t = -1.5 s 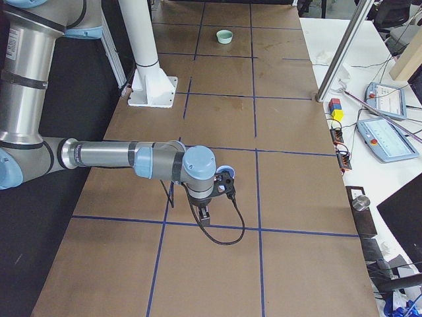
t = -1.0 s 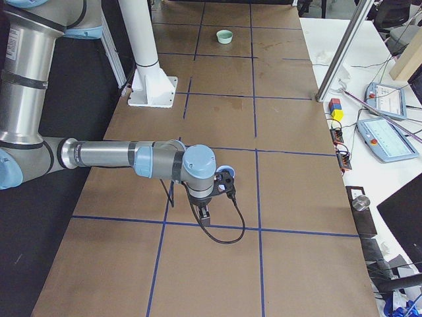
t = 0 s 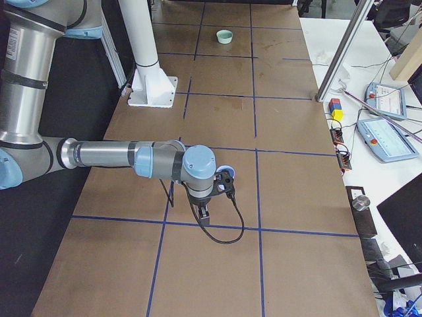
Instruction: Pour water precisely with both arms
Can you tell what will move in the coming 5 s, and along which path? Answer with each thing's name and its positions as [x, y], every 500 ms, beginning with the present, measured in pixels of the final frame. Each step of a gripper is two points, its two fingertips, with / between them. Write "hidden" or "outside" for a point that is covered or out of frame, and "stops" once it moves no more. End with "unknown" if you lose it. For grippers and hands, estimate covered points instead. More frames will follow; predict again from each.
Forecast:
pale green bowl: [225, 37] [225, 37] [225, 37] [225, 37] [225, 37] [226, 38] [229, 45] [231, 57] [226, 74] [222, 85] [220, 91]
robot's left gripper: [229, 0]/[227, 5] [228, 7]/[226, 12] [228, 18]/[227, 24] [228, 28]/[228, 34] [226, 33]/[226, 37] [227, 37]/[227, 37] [233, 41]/[233, 41] [231, 58]/[231, 58] [224, 75]/[224, 75] [221, 85]/[221, 85] [221, 89]/[221, 89]

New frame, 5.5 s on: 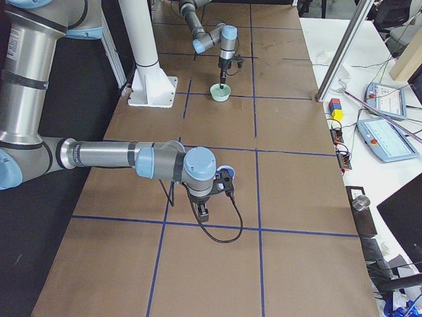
robot's left gripper: [222, 88]/[222, 90] [222, 78]/[222, 84] [221, 72]/[221, 77] [221, 71]/[221, 76] [221, 71]/[221, 76] [221, 71]/[221, 75] [222, 70]/[222, 75] stops
robot's right gripper: [196, 193]/[202, 216] [200, 183]/[204, 206] [205, 170]/[207, 191] [207, 165]/[208, 184] [208, 167]/[208, 184] [212, 168]/[211, 185] [215, 172]/[213, 188] [220, 171]/[218, 187] [222, 168]/[221, 184] stops

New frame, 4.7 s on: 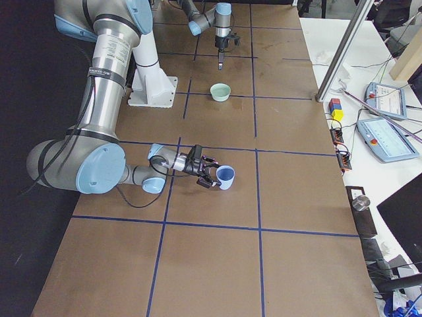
light blue cup: [226, 177] [226, 177] [226, 177] [226, 177] [226, 178] [227, 178] [228, 176] [230, 175] [232, 158] [234, 140] [234, 122]
robot's right gripper: [223, 169]/[221, 185] [223, 169]/[222, 184] [223, 170]/[222, 185] [223, 170]/[223, 185] [225, 173]/[224, 187] [227, 172]/[226, 187] [229, 172]/[228, 186] [233, 171]/[232, 184] [235, 163]/[235, 176] [237, 142]/[239, 153] [236, 117]/[239, 126]

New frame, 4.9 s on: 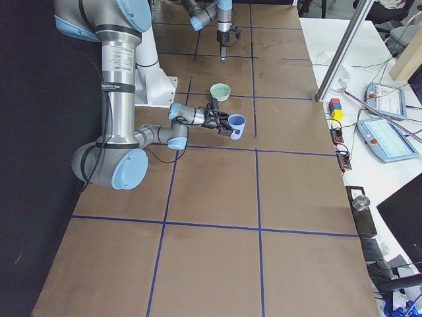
light blue cup: [236, 126] [229, 111] [223, 99] [223, 94] [223, 90] [225, 88] [226, 87] stops
robot's left gripper: [224, 61]/[224, 66] [225, 58]/[226, 63] [225, 56]/[226, 60] stops
robot's right gripper: [237, 123]/[240, 133] [230, 104]/[233, 112] [223, 96]/[226, 101] [223, 89]/[226, 93] [224, 89]/[228, 90] [226, 90]/[230, 86] [227, 91]/[231, 83] [226, 92]/[230, 82] stops

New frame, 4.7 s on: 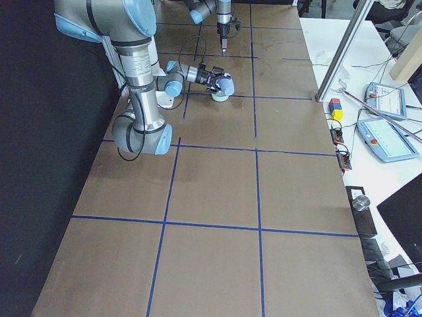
light blue cup: [226, 85] [226, 84] [226, 84] [227, 85] [226, 90] [225, 95] [226, 110] [229, 130] [232, 150] [234, 163] [235, 173]
robot's right gripper: [226, 91]/[231, 80] [227, 91]/[231, 78] [227, 90]/[231, 77] [227, 90]/[232, 81] [227, 88]/[232, 85] [226, 91]/[229, 96] [226, 109]/[227, 117] [228, 130]/[229, 141] [234, 150]/[233, 162] [238, 159]/[236, 171] [239, 169]/[237, 182]

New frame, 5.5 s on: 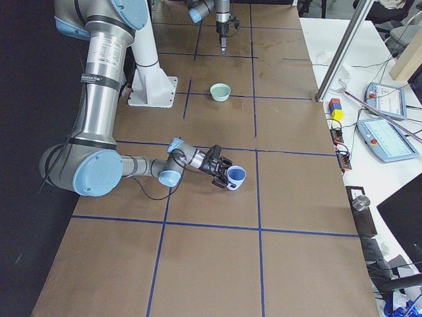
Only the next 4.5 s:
robot's left gripper: [224, 52]/[225, 57] [224, 52]/[225, 56] [224, 51]/[225, 56] [223, 52]/[224, 56] [220, 56]/[222, 61] [218, 64]/[219, 70] [218, 74]/[220, 81] [218, 81]/[220, 89] [218, 84]/[220, 90] [218, 88]/[219, 92]
robot's right gripper: [239, 174]/[236, 187] [238, 173]/[235, 188] [241, 167]/[237, 184] [248, 163]/[244, 179] [253, 164]/[250, 180] [255, 175]/[254, 193] [242, 191]/[244, 212] [218, 193]/[223, 217] [207, 186]/[214, 209] [206, 186]/[214, 209]

